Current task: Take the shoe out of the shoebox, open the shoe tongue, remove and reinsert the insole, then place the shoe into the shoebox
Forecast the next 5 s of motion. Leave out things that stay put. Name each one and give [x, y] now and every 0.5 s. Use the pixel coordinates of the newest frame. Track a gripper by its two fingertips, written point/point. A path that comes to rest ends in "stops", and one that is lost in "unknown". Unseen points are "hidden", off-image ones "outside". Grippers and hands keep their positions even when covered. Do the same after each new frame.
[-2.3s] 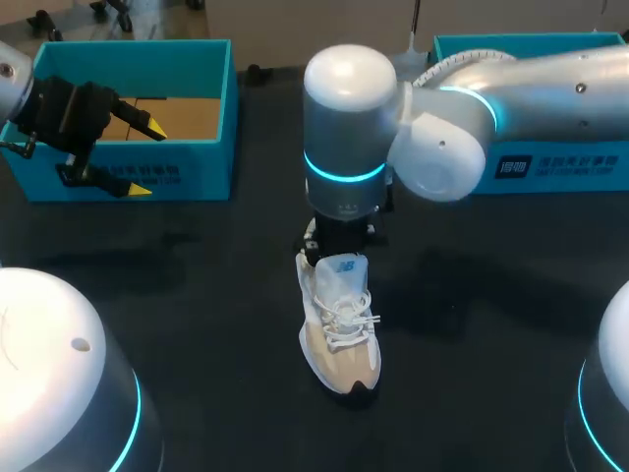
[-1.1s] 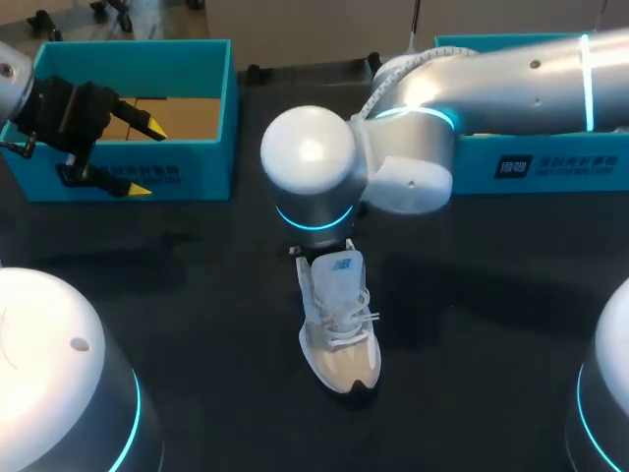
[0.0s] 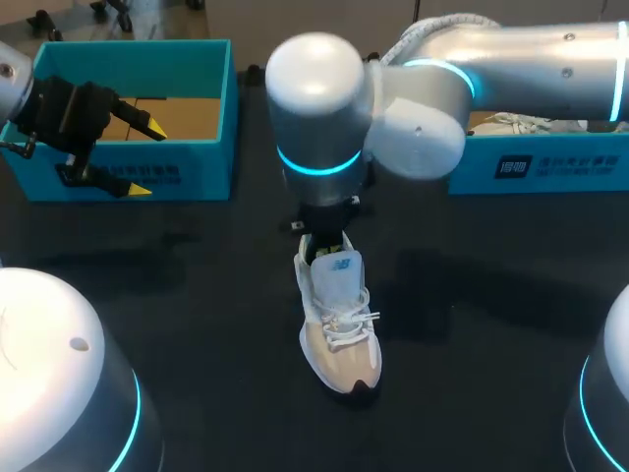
robot's right gripper: [328, 251]/[328, 251] [337, 270]/[337, 270] [327, 278]/[347, 275] [311, 279]/[363, 270] [313, 278]/[365, 269] [313, 266]/[366, 255] [310, 259]/[366, 247] [320, 280]/[360, 274] [336, 284]/[345, 283] [336, 277]/[350, 275] [333, 274]/[347, 272]

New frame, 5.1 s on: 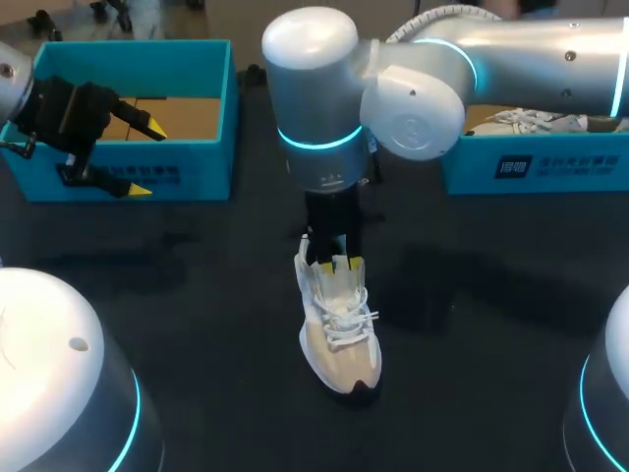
white and beige sneaker: [338, 307] [338, 307] [338, 307] [338, 307] [338, 307] [338, 307] [339, 309] [345, 300] [340, 260] [361, 214] [363, 206]
robot's right gripper: [334, 270]/[349, 267] [318, 251]/[352, 228] [310, 253]/[345, 213] [320, 236]/[330, 188] [324, 246]/[311, 203] [329, 247]/[317, 206] [329, 243]/[324, 227] [330, 231]/[329, 225] [331, 183]/[330, 176] [345, 132]/[343, 125] [349, 117]/[348, 110]

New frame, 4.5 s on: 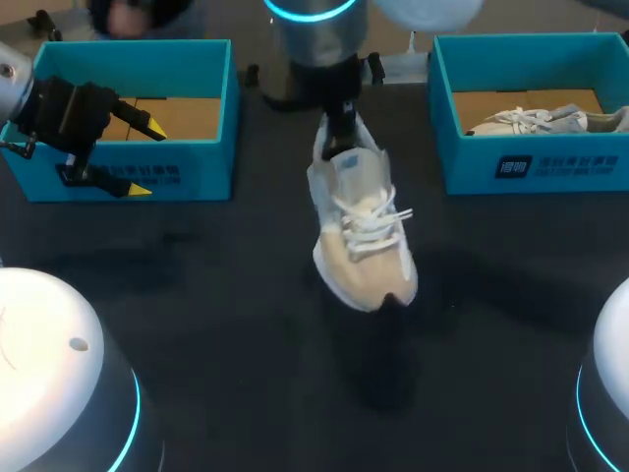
white and beige sneaker: [361, 214] [363, 206] [380, 188] [449, 130] [517, 94] [546, 81] [562, 69] [577, 57] [573, 44] [564, 32] [550, 24]
robot's right gripper: [345, 132]/[343, 125] [349, 117]/[348, 110] [362, 108]/[361, 101] [429, 57]/[427, 51] [491, 34]/[489, 29] [512, 26]/[510, 21] [518, 26]/[516, 21] [545, 7]/[543, 2] outside outside outside

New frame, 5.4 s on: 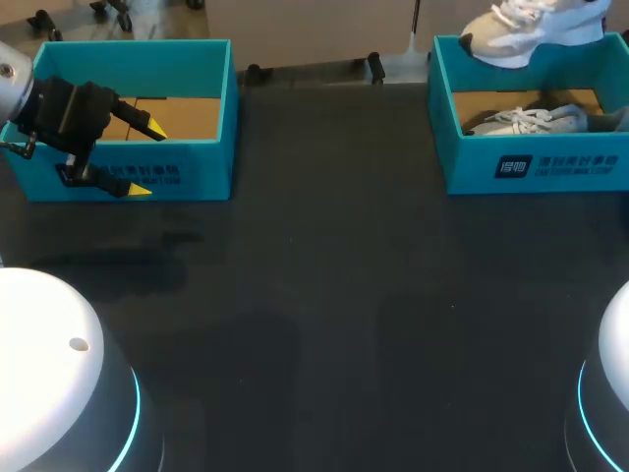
white and beige sneaker: [537, 20] [537, 14] [541, 21] [541, 41] [539, 55] [537, 66] [536, 76] [533, 83] [531, 89] stops
robot's right gripper: outside [614, 3]/[620, 1] [619, 13]/[626, 12] [620, 37]/[626, 35] [616, 48]/[622, 47] [612, 58]/[618, 56] [610, 67]/[616, 66] [605, 76]/[611, 74] [602, 86]/[607, 84] [596, 91]/[609, 88] [595, 85]/[615, 80]

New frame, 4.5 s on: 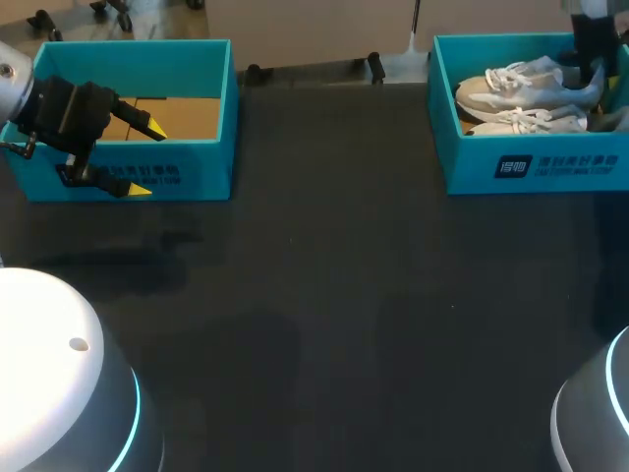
robot's left gripper: [162, 142]/[149, 191] [162, 142]/[149, 191] [162, 142]/[149, 191] [162, 142]/[149, 191] [162, 142]/[149, 191] [162, 142]/[149, 191] [162, 142]/[149, 191] [162, 142]/[149, 191] [162, 142]/[149, 191] [161, 139]/[153, 186] [158, 116]/[171, 153]
robot's right gripper: [596, 91]/[609, 88] [595, 85]/[615, 80] [594, 71]/[616, 66] [598, 81]/[601, 80] [596, 73]/[598, 72] [584, 75]/[607, 70] [573, 57]/[620, 48] [570, 48]/[618, 36] [566, 54]/[615, 40] [566, 60]/[615, 48] [566, 72]/[617, 59]

